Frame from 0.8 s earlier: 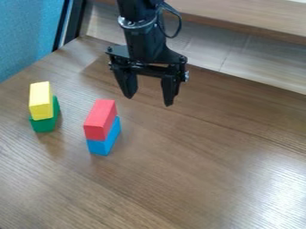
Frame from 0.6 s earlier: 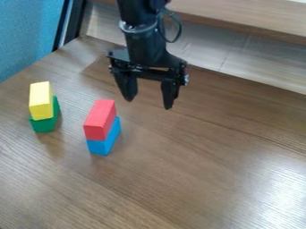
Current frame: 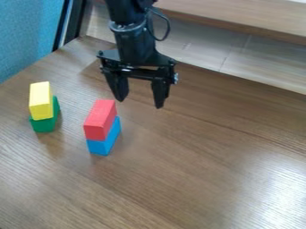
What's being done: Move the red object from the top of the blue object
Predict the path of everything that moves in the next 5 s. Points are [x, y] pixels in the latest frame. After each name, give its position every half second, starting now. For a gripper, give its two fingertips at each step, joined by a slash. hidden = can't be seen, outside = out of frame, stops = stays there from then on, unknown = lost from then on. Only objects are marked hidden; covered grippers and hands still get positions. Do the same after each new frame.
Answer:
red block: [100, 120] [100, 120] [100, 120] [100, 120] [100, 120] [100, 120] [100, 120] [98, 120] [119, 110] [155, 109] [182, 118]
black robot gripper: [121, 101]/[159, 108] [99, 100]/[137, 106] [88, 103]/[125, 107] [77, 106]/[115, 109] [73, 109]/[111, 113] [75, 118]/[113, 121] [77, 124]/[115, 126] [82, 125]/[111, 128] [105, 114]/[132, 118] [141, 112]/[167, 117] [168, 120]/[193, 127]

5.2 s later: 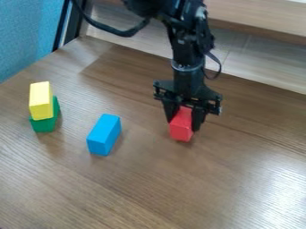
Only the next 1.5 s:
red block: [185, 122] [198, 138] [201, 144] [200, 147]
black robot gripper: [170, 123]/[195, 131] [183, 137]/[209, 147] [182, 145]/[212, 158] [178, 151]/[212, 165]

